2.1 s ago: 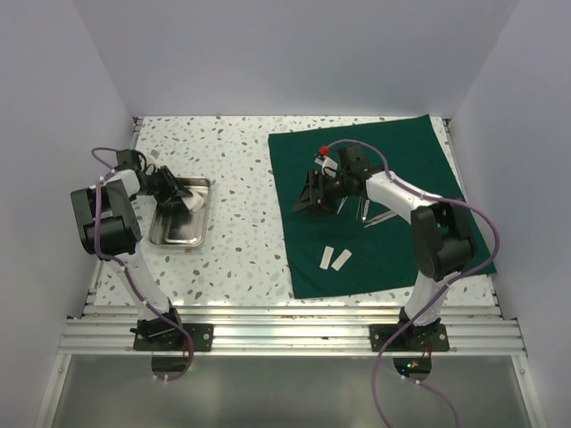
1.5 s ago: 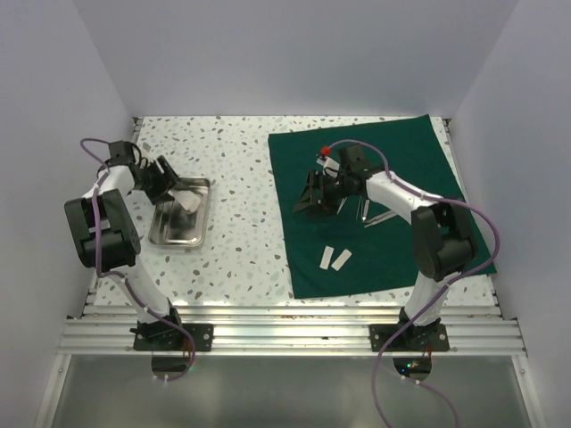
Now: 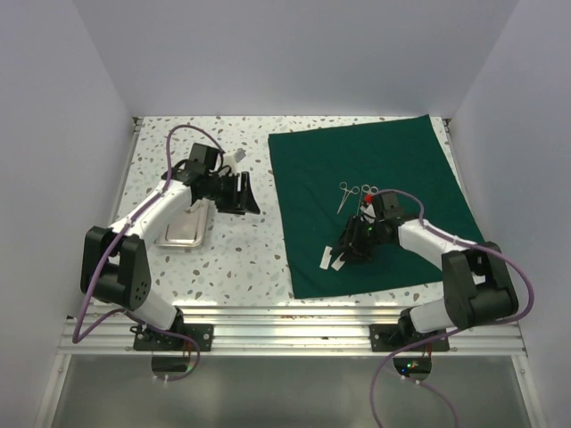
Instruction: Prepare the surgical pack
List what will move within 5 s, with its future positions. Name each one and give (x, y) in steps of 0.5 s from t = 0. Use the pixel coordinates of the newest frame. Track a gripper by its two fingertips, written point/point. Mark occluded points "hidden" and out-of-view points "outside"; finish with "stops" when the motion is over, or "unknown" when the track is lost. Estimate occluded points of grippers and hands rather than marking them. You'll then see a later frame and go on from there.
flat white packet: (327, 258) (327, 258) (324, 256) (317, 243) (306, 226) (288, 207) (278, 203) (231, 206) (201, 216) (187, 232) (187, 231)
robot's left gripper: (246, 212)/(259, 211) (246, 216)/(259, 215) (246, 216)/(259, 215) (252, 217)/(265, 214) (269, 218)/(279, 214) (279, 215)/(285, 210) (284, 210)/(284, 210) (251, 206)/(251, 206) (195, 224)/(195, 224) (178, 235)/(192, 227) (202, 217)/(215, 211)
robot's right gripper: (331, 253)/(339, 258) (327, 253)/(334, 258) (326, 252)/(329, 254) (327, 245)/(327, 245) (311, 223)/(311, 223) (291, 196)/(291, 196) (288, 198)/(288, 198) (292, 192)/(302, 196) (310, 219)/(322, 223) (319, 232)/(331, 237) (334, 259)/(345, 265)

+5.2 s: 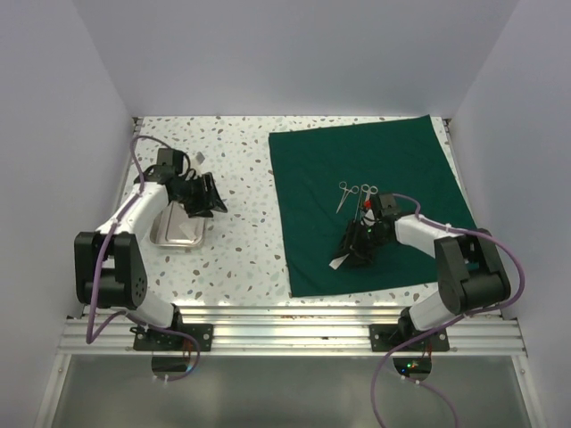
flat white packet: (340, 259) (337, 258) (336, 257) (335, 256) (332, 255) (330, 248) (329, 239) (323, 230) (312, 223) (301, 220) (296, 218)
robot's left gripper: (213, 214)/(226, 210) (218, 215)/(230, 210) (219, 216)/(231, 212) (221, 217)/(233, 213) (221, 217)/(233, 213) (222, 217)/(233, 212) (224, 216)/(236, 212) (259, 212)/(272, 209) (284, 209)/(291, 209) (297, 212)/(298, 216) (301, 217)/(300, 220)
robot's right gripper: (332, 258)/(343, 264) (336, 252)/(343, 258) (339, 246)/(346, 251) (337, 245)/(343, 249) (337, 245)/(339, 246) (338, 243)/(338, 243) (337, 226)/(337, 226) (334, 217)/(334, 217) (316, 211)/(316, 211) (304, 206)/(304, 206) (303, 206)/(303, 206)

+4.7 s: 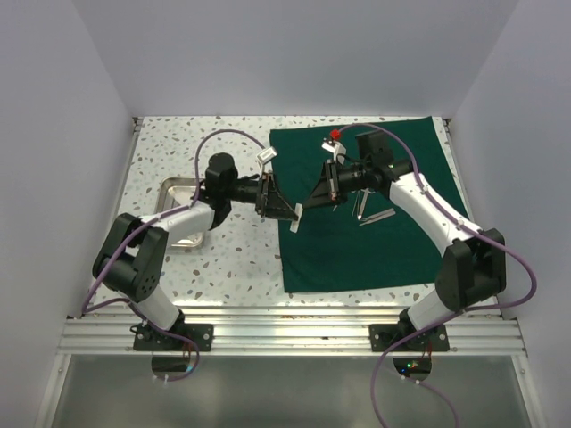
flat white packet: (296, 218) (296, 218) (285, 214) (246, 214) (192, 226) stops
steel tweezers: (378, 214) (378, 214) (378, 214) (378, 214) (378, 214) (378, 214) (378, 214) (378, 214) (378, 214) (378, 207) (378, 197)
robot's left gripper: (298, 214)/(298, 217) (301, 219)/(300, 221) (300, 222)/(300, 222) (241, 203)/(241, 203) (194, 218)/(194, 218) (182, 227)/(190, 223) (191, 211)/(202, 206) (220, 204)/(231, 201) (222, 205)/(233, 202) (225, 206)/(236, 203) (231, 204)/(243, 201)
robot's right gripper: (303, 206)/(303, 206) (303, 206)/(303, 206) (303, 206)/(304, 206) (320, 195)/(330, 199) (321, 203)/(331, 207) (323, 205)/(333, 209) (354, 202)/(365, 206) (372, 209)/(380, 214) (374, 216)/(375, 216) (371, 215)/(378, 219) (377, 212)/(377, 213)

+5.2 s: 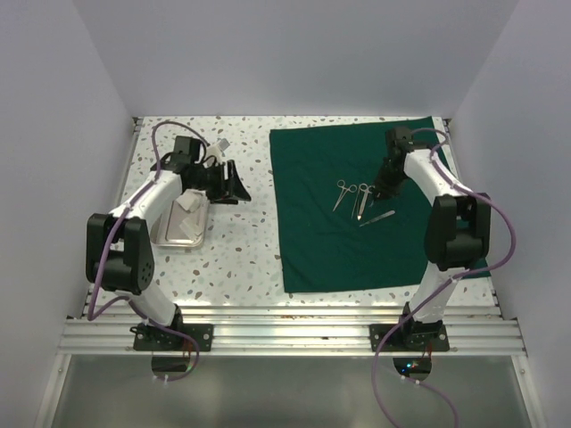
steel tweezers: (377, 194) (291, 193) (269, 202) (227, 192) (196, 197) (190, 222) stops
steel tweezers: (356, 203) (356, 203) (356, 203) (356, 203) (356, 203) (356, 203) (356, 203) (356, 203) (356, 203) (352, 198) (312, 189)
robot's left gripper: (238, 201)/(250, 198) (254, 186)/(263, 179) (265, 190)/(273, 184) (259, 186)/(259, 186) (190, 195)/(190, 195) (191, 215)/(192, 215) (187, 213)/(197, 212) (207, 194)/(217, 193) (217, 194)/(226, 193) (237, 190)/(247, 187) (264, 187)/(274, 181)
robot's right gripper: (375, 199)/(375, 200) (292, 200)/(292, 200) (271, 207)/(271, 207) (268, 203)/(282, 202) (314, 201)/(329, 205) (346, 206)/(362, 213) (360, 212)/(376, 220) (364, 209)/(376, 215) (355, 194)/(364, 198) (356, 189)/(356, 189) (317, 177)/(317, 177)

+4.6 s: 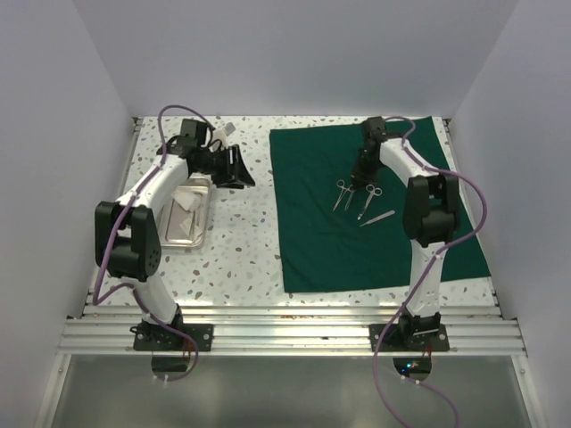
steel tweezers: (351, 195) (296, 186) (273, 195) (234, 202) (192, 219) (188, 226) (188, 226) (188, 226) hidden hidden hidden
ring-handled steel forceps: (344, 193) (344, 193) (344, 193) (344, 193) (344, 193) (343, 193) (341, 192) (333, 186) (325, 185) (316, 184) (305, 184)
robot's left gripper: (244, 186)/(254, 184) (273, 188)/(282, 183) (289, 194)/(289, 194) (227, 199)/(228, 199) (192, 214)/(193, 214) (184, 213)/(199, 213) (195, 197)/(209, 195) (259, 193)/(269, 188) (298, 202)/(305, 197) (303, 202)/(307, 198) (308, 202)/(308, 202)
robot's right gripper: (355, 187)/(355, 187) (298, 178)/(298, 178) (289, 185)/(290, 185) (316, 187)/(328, 192) (329, 201)/(342, 205) (332, 202)/(340, 204) (337, 202)/(337, 202) (330, 195)/(330, 195) (312, 196)/(312, 196) (308, 196)/(308, 196) (306, 196)/(306, 196)

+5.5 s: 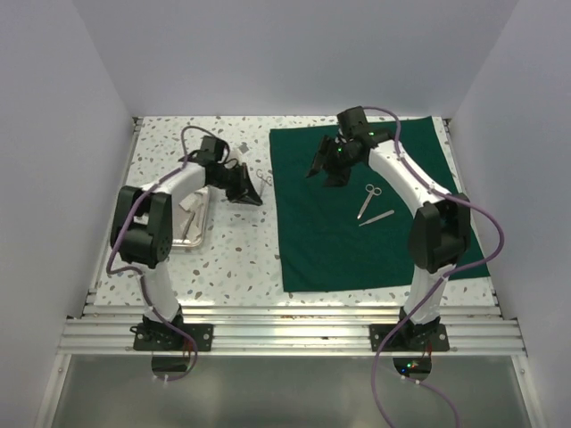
ring-handled steel forceps: (263, 183) (198, 202) (196, 209) stops
robot's left gripper: (262, 202)/(262, 202) (201, 216)/(201, 216) (186, 222)/(198, 220) (204, 202)/(217, 200) (230, 187)/(242, 186) (233, 188)/(246, 187) (234, 188)/(246, 188) stops
robot's right gripper: (308, 177)/(323, 185) (354, 207)/(366, 213) (365, 220)/(373, 224) (363, 224)/(369, 226) stops

